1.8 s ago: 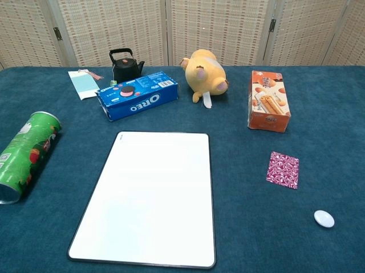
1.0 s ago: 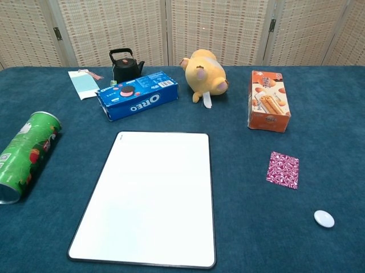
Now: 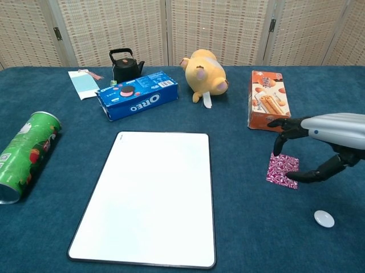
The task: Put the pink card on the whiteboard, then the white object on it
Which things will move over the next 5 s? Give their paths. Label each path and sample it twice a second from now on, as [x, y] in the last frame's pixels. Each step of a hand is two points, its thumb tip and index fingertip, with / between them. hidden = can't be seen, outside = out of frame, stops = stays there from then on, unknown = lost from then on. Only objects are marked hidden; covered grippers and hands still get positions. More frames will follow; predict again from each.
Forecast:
pink patterned card: [283, 170] [283, 170] [283, 170] [283, 170] [287, 171] [303, 174] [315, 175] [315, 175] [312, 178] stops
five-fingered robot hand: [287, 175]/[276, 154] [270, 186]/[266, 171] [271, 191]/[267, 176] [271, 190]/[267, 175] [274, 191]/[270, 176] [299, 185]/[295, 170] [331, 171]/[328, 158] [327, 166]/[327, 156] [309, 169]/[310, 159] [305, 174]/[304, 157] [309, 184]/[305, 152]

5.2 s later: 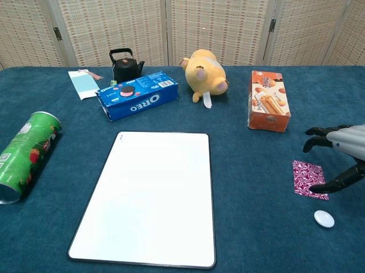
pink patterned card: [310, 180] [310, 180] [310, 180] [310, 180] [310, 180] [310, 179] [309, 176] [291, 165] [218, 149] [180, 148] [170, 160]
five-fingered robot hand: [311, 189]/[305, 151] [324, 198]/[302, 149] [315, 197]/[298, 149] [315, 200]/[299, 155] [315, 200]/[302, 161] [314, 199]/[303, 161] [311, 193]/[303, 159] [289, 179]/[287, 152] [219, 164]/[216, 136] [183, 164]/[177, 133] [192, 163]/[177, 125]

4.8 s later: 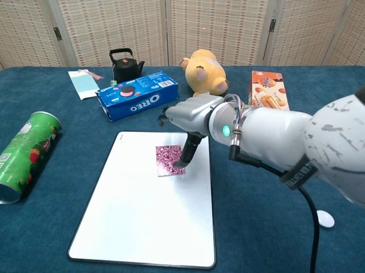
round white magnet: [324, 219] [324, 219] [324, 219] [324, 219] [324, 219] [323, 217] [322, 216] [264, 166] [204, 149] [177, 152] [174, 154]
five-fingered robot hand: [175, 165]/[161, 125] [219, 159]/[201, 125] [290, 190]/[269, 158] [336, 227]/[313, 194] [338, 235]/[319, 204] [330, 230]/[317, 206] [325, 224]/[317, 208] [267, 174]/[261, 159] [206, 156]/[203, 143] [178, 159]/[176, 146] [191, 146]/[181, 121]

